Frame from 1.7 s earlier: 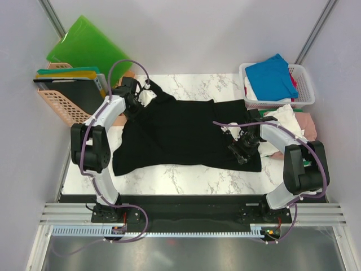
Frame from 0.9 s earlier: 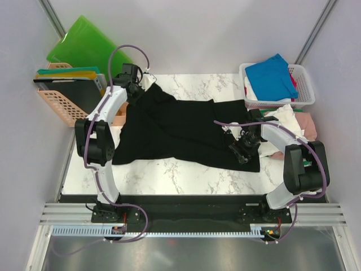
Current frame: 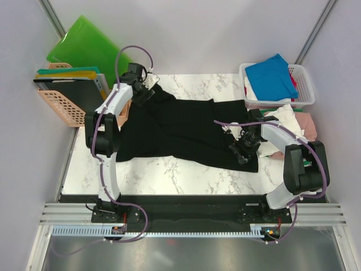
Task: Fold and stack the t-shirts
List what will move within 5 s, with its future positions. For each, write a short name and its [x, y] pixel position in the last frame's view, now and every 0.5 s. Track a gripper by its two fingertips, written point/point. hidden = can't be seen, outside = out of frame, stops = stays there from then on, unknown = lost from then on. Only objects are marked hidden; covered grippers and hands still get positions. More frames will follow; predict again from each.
black t-shirt: [185, 130] [185, 130] [185, 130] [185, 130] [187, 133] [190, 138] [191, 139] stops
robot's left gripper: [131, 95]/[141, 104] [128, 112]/[139, 122] [121, 129]/[135, 139] [121, 134]/[135, 143] [120, 134]/[134, 144] [121, 135]/[135, 145] [122, 136]/[135, 145] [125, 134]/[139, 143] [140, 111]/[152, 122] [156, 110]/[167, 120] [156, 110]/[167, 119]
robot's right gripper: [240, 163]/[247, 154] [238, 163]/[248, 151] [218, 151]/[227, 138] [192, 143]/[200, 130] [175, 149]/[182, 136] [188, 170]/[190, 154] [190, 171]/[192, 156] [186, 164]/[189, 149] [199, 122]/[211, 107] [206, 122]/[220, 113] [222, 118]/[237, 114]

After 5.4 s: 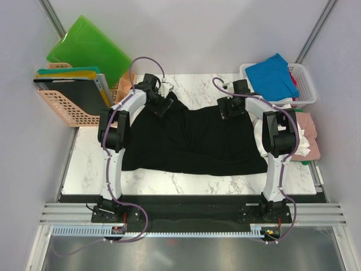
robot's left gripper: [153, 108]/[165, 117] [132, 104]/[145, 109] [126, 98]/[141, 105] [102, 96]/[124, 107] [117, 130]/[135, 138] [129, 98]/[145, 106] [135, 101]/[150, 108] [148, 96]/[161, 106] [143, 95]/[156, 103] [147, 96]/[159, 103] [151, 102]/[161, 107]
robot's right gripper: [223, 118]/[238, 113] [224, 120]/[239, 115] [226, 112]/[241, 107] [254, 110]/[276, 102] [245, 144]/[261, 138] [235, 113]/[247, 109] [228, 112]/[240, 109] [220, 113]/[232, 109] [215, 118]/[226, 113] [217, 123]/[228, 118] [218, 127]/[228, 122]

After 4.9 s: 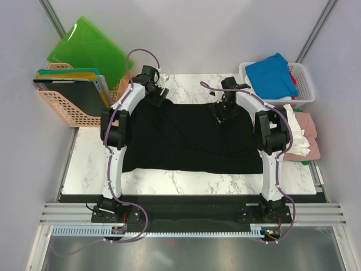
robot's left gripper: [151, 101]/[162, 107] [156, 107]/[157, 107] [159, 108]/[159, 108] [159, 107]/[159, 107] [154, 115]/[154, 115] [145, 124]/[145, 124] [137, 125]/[147, 133] [138, 125]/[148, 134] [126, 118]/[138, 128] [120, 121]/[135, 130] [135, 130]/[146, 140]
robot's right gripper: [217, 126]/[228, 121] [218, 128]/[228, 123] [219, 129]/[228, 123] [220, 131]/[229, 126] [220, 130]/[230, 124] [222, 133]/[231, 127] [222, 137]/[229, 132] [215, 140]/[227, 128] [242, 112]/[260, 103] [244, 122]/[263, 114] [250, 132]/[268, 127]

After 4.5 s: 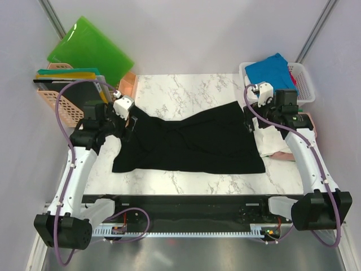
robot's left gripper: [122, 121]/[136, 130] [135, 130]/[145, 139] [128, 131]/[141, 140] [129, 133]/[142, 140] [130, 131]/[143, 139] [130, 132]/[143, 139] [132, 137]/[146, 145] [137, 136]/[150, 143] [132, 136]/[146, 143] [135, 136]/[148, 142] [136, 132]/[146, 137]
robot's right gripper: [244, 123]/[262, 115] [251, 132]/[269, 128] [254, 135]/[273, 129] [241, 118]/[255, 115] [218, 105]/[230, 100] [221, 102]/[233, 97] [224, 119]/[236, 113] [224, 121]/[236, 115] [221, 122]/[232, 116] [224, 129]/[235, 121] [223, 129]/[235, 122]

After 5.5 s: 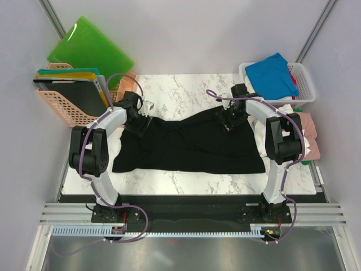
robot's left gripper: [135, 133]/[145, 138] [141, 138]/[141, 138] [132, 128]/[142, 134] [118, 118]/[136, 128] [123, 132]/[139, 141] [102, 127]/[122, 132] [47, 119]/[75, 114] [46, 125]/[73, 118] [64, 125]/[90, 123] [102, 134]/[121, 139] [130, 135]/[145, 144]
robot's right gripper: [224, 131]/[235, 124] [225, 131]/[236, 124] [224, 135]/[236, 126] [232, 143]/[245, 132] [198, 129]/[209, 116] [160, 143]/[166, 127] [150, 148]/[156, 131] [146, 167]/[149, 151] [148, 166]/[151, 147] [186, 147]/[193, 126] [247, 126]/[265, 112]

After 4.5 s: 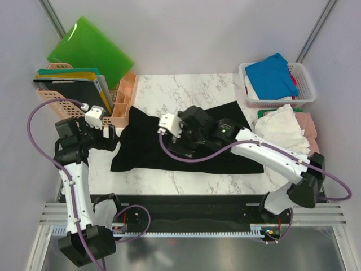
robot's left gripper: [100, 133]/[119, 139] [129, 136]/[144, 145] [140, 138]/[153, 150] [142, 142]/[148, 149] [146, 148]/[146, 148] [145, 129]/[145, 129] [152, 108]/[152, 108] [154, 84]/[159, 90] [142, 98]/[151, 108] [148, 101]/[153, 106] [151, 109]/[156, 115]
robot's right gripper: [180, 148]/[186, 127] [245, 127]/[262, 113] [255, 138]/[274, 128] [254, 133]/[273, 124] [255, 133]/[274, 124] [253, 134]/[272, 125] [253, 135]/[271, 125] [251, 136]/[269, 127] [248, 139]/[266, 129] stops

